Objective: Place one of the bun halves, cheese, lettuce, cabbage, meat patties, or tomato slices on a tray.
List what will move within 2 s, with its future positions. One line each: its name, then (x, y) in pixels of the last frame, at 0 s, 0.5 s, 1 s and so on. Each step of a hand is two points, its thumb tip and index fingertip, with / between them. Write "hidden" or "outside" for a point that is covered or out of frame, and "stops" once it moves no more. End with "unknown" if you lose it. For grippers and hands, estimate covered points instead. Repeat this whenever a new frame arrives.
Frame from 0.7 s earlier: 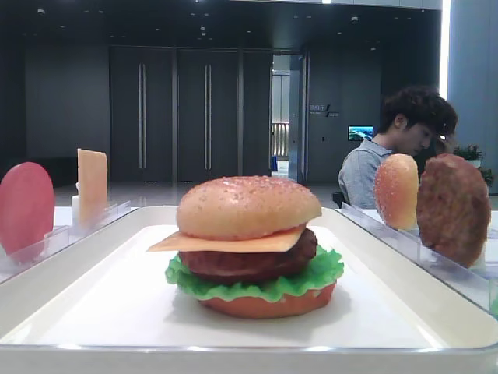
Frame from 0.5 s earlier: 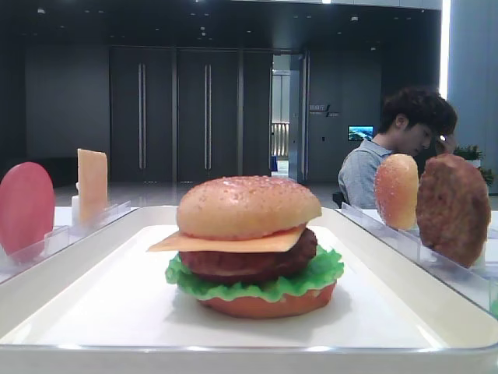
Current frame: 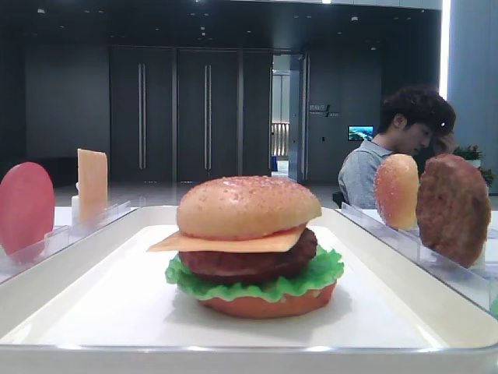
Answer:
white-gloved hand on the left: outside outside outside (20, 168)/(18, 172) (69, 167)/(68, 171)
white-gloved hand on the right: outside outside (16, 162)/(14, 166) (44, 164)/(43, 167) outside

